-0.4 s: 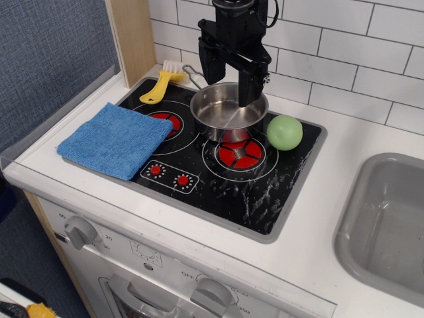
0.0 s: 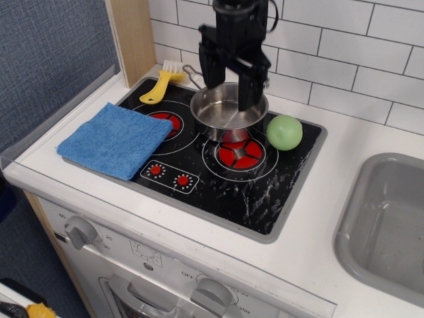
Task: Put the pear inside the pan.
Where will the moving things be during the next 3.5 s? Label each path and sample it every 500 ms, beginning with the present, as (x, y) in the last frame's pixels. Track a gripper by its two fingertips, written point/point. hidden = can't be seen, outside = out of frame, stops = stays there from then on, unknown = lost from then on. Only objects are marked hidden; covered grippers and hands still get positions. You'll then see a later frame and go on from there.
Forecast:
green toy pear: (284, 133) (285, 134) (286, 136) (276, 124) (258, 102) (241, 80) (232, 92) (227, 107)
black robot gripper: (214, 86)/(247, 109) (240, 103)/(273, 125) (266, 120)/(298, 142) (266, 116)/(297, 136) (248, 98)/(280, 115) (231, 79)/(262, 94) (217, 75)/(250, 92) (207, 74)/(242, 93)

